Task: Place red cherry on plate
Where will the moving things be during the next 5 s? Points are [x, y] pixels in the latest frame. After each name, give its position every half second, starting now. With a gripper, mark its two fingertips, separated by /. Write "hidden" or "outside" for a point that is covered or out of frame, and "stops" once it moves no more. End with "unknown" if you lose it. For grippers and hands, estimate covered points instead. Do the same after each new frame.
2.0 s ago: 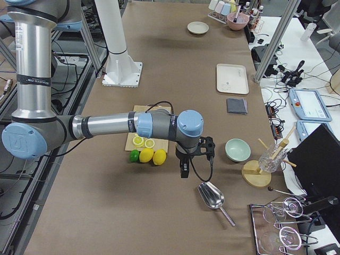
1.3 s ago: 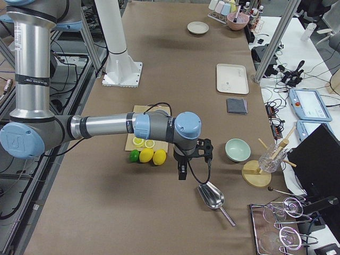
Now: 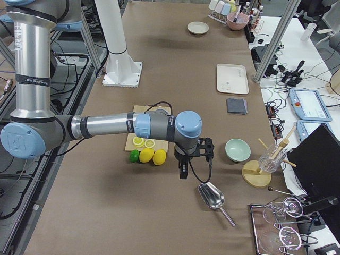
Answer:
robot's left gripper: outside outside outside outside outside outside outside outside outside/[193, 0] outside/[196, 4] [201, 10]/[201, 14]
robot's right gripper: [182, 157]/[182, 176] [183, 156]/[183, 175] [183, 156]/[184, 175] [184, 156]/[184, 175] [184, 155]/[185, 174] [186, 154]/[187, 173] stops

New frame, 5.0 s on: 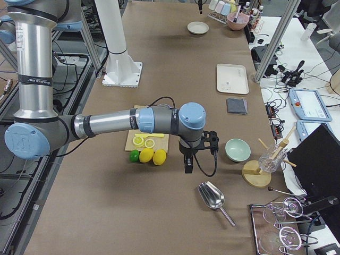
round cream plate: [198, 28] [198, 28] [198, 28] [196, 28] [194, 28] [194, 27] [199, 24] [202, 31] [197, 51] [189, 67] [184, 73]
robot's left gripper: [201, 10]/[201, 14] [198, 18]/[198, 21] [196, 20]/[195, 24] [195, 21]/[194, 25] [194, 24]/[194, 25] [195, 24]/[195, 24] [198, 18]/[198, 18] [204, 22]/[204, 22] [199, 42]/[199, 42] [185, 64]/[185, 64] [181, 68]/[181, 68]

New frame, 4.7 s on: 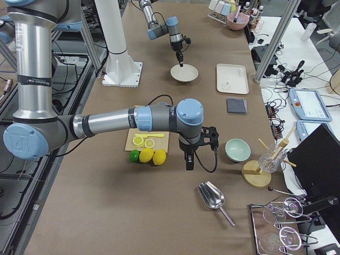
pair of dark red cherries: hidden hidden hidden hidden [155, 114] [155, 114] [155, 114] [155, 114] [155, 114] [158, 111] [165, 101]
robot's left gripper: [182, 67]/[182, 67] [181, 68]/[181, 68] [181, 66]/[183, 68] [192, 55]/[192, 59] [200, 43]/[201, 48] [202, 41]/[203, 45] [204, 38]/[204, 43] [204, 38]/[204, 43] [204, 38]/[204, 43] [205, 38]/[204, 43] [207, 34]/[207, 39]
robot's right gripper: [188, 148]/[189, 167] [190, 145]/[191, 164] [192, 136]/[193, 154] [192, 118]/[192, 133] [186, 109]/[185, 123] [174, 102]/[172, 114] [163, 103]/[161, 114] [158, 106]/[156, 117] [156, 111]/[155, 116] [159, 112]/[159, 112] [166, 99]/[166, 99]

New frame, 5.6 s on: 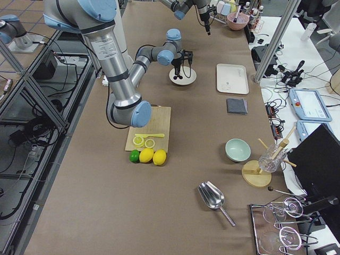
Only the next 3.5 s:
robot's left gripper: [209, 30]/[209, 35] [209, 29]/[210, 34] [209, 29]/[209, 34] [206, 28]/[207, 33] [207, 16]/[207, 22] [205, 5]/[205, 10] outside outside
robot's right gripper: [180, 76]/[180, 77] [184, 75]/[184, 75] [181, 73]/[181, 77] [184, 68]/[184, 77] [192, 81]/[194, 91] [201, 112]/[205, 125] [198, 150]/[202, 167] [186, 164]/[187, 183]

